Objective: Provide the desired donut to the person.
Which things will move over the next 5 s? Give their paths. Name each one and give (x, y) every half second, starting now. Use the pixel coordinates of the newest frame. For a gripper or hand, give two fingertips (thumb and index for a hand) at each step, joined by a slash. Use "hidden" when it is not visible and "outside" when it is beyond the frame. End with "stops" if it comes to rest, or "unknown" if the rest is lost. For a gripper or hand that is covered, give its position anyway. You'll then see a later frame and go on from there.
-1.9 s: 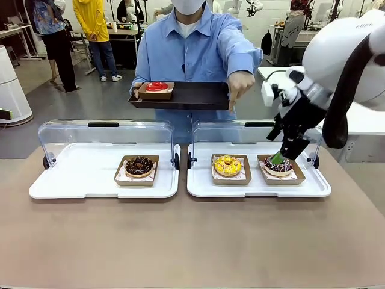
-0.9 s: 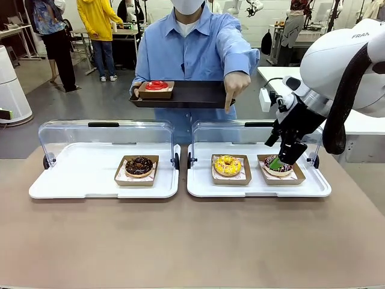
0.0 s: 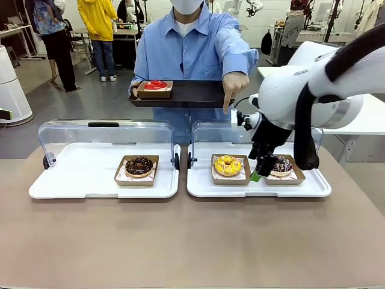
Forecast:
robot's right gripper: (252, 160)/(254, 180) (246, 158)/(246, 177) (246, 157)/(246, 176) (245, 161)/(247, 181) (243, 168)/(246, 186) (245, 172)/(247, 190) (245, 172)/(247, 190) (243, 171)/(245, 189) (244, 180)/(244, 185) (245, 183)/(245, 184) (245, 184)/(245, 184)

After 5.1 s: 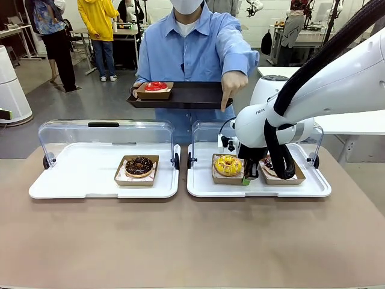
yellow frosted donut in paper box: (231, 169) (225, 171) (222, 161) (223, 149) (223, 139) (224, 135) (224, 135) (223, 134) (219, 126) (214, 112) (210, 98)
black serving tray: (180, 95) (179, 95) (180, 95) (183, 94) (184, 94) (184, 95) (179, 102) (178, 108) stops
red frosted donut in paper box: (155, 90) (154, 90) (155, 90) (157, 90) (159, 89) (158, 90) (149, 96) (147, 102) stops
hand on the left: (135, 96)/(139, 102) (134, 95)/(138, 101) (135, 96)/(139, 102) (138, 96)/(141, 101) (139, 95)/(143, 100) (138, 96)/(141, 102) (127, 103)/(129, 109) (123, 110)/(126, 116) stops
hand on the right: (224, 94)/(223, 111) (230, 93)/(227, 103) (231, 94)/(228, 101) (230, 95)/(228, 101) (231, 95)/(228, 101) (232, 96)/(230, 103) (234, 103)/(232, 110) (235, 110)/(233, 116) stops
robot's right gripper: (245, 184)/(245, 184) (241, 184)/(241, 184) (240, 172)/(240, 172) (247, 157)/(247, 158) (246, 146)/(246, 147) (246, 147)/(246, 147) (246, 147)/(246, 147) (246, 147)/(246, 147) (242, 134)/(242, 134) (231, 101)/(231, 102) (226, 97)/(226, 97)

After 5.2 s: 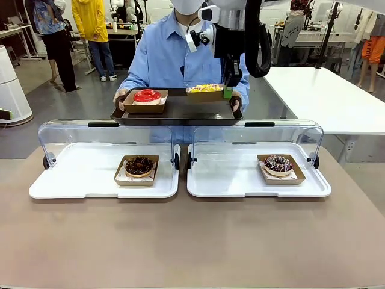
yellow frosted donut in paper box: (208, 93) (211, 97) (211, 102) (211, 103) (212, 104) (212, 104) (211, 103) (211, 99) (217, 92) (242, 83) (267, 75)
black serving tray: (177, 107) (176, 106) (177, 106) (177, 106) (177, 105) (177, 106) (177, 105) (178, 102) (187, 94) (217, 88) (248, 83)
red frosted donut in paper box: (146, 101) (146, 100) (146, 100) (146, 100) (146, 99) (146, 100) (145, 99) (147, 96) (157, 89) (191, 84) (238, 82)
hand on the left: (122, 109)/(125, 115) (122, 108)/(124, 114) (122, 108)/(125, 114) (123, 108)/(125, 114) (123, 108)/(125, 114) (122, 109)/(125, 114) (122, 108)/(124, 114) (125, 104)/(127, 110) (137, 95)/(139, 102) (171, 84)/(175, 95) (219, 82)/(225, 92)
hand on the right: (235, 110)/(233, 116) (234, 109)/(232, 115) (235, 108)/(233, 114) (235, 108)/(233, 114) (235, 108)/(233, 114) (235, 108)/(233, 114) (234, 107)/(232, 113) (233, 103)/(231, 109) (237, 95)/(235, 102) (258, 82)/(257, 90) (267, 69)/(270, 77)
robot's right gripper: (227, 96)/(227, 97) (229, 102)/(229, 102) (228, 106)/(229, 108) (225, 99)/(228, 108) (224, 93)/(228, 108) (224, 91)/(229, 106) (241, 101)/(248, 119) (266, 119)/(275, 140) (264, 118)/(273, 139) (264, 118)/(273, 139) (254, 115)/(265, 134)

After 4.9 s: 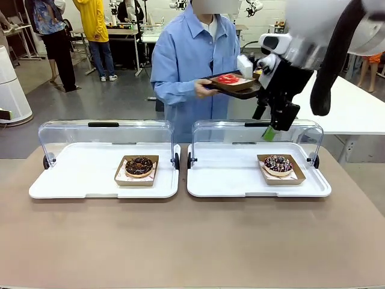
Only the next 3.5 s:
yellow frosted donut in paper box: (263, 75) (282, 73) (293, 74) (304, 80) (315, 88) (324, 94) stops
black serving tray: (242, 83) (268, 81) (291, 83) (305, 88) (318, 95) (328, 101) stops
red frosted donut in paper box: (232, 82) (262, 82) (290, 86) (308, 93) (322, 100) (334, 106) stops
hand on the left: (211, 82)/(218, 92) (250, 84)/(254, 93) (286, 91)/(288, 97) (310, 100)/(311, 105) (331, 110)/(330, 115) (348, 118)/(345, 123) stops
hand on the right: (266, 70)/(269, 78) (270, 65)/(274, 72) (273, 69)/(278, 74) (284, 75)/(287, 79) (296, 81)/(298, 86) (306, 87)/(307, 92) stops
robot's right gripper: (256, 120)/(266, 139) (282, 90)/(296, 105) (326, 104)/(337, 118) (334, 111)/(345, 126) stops

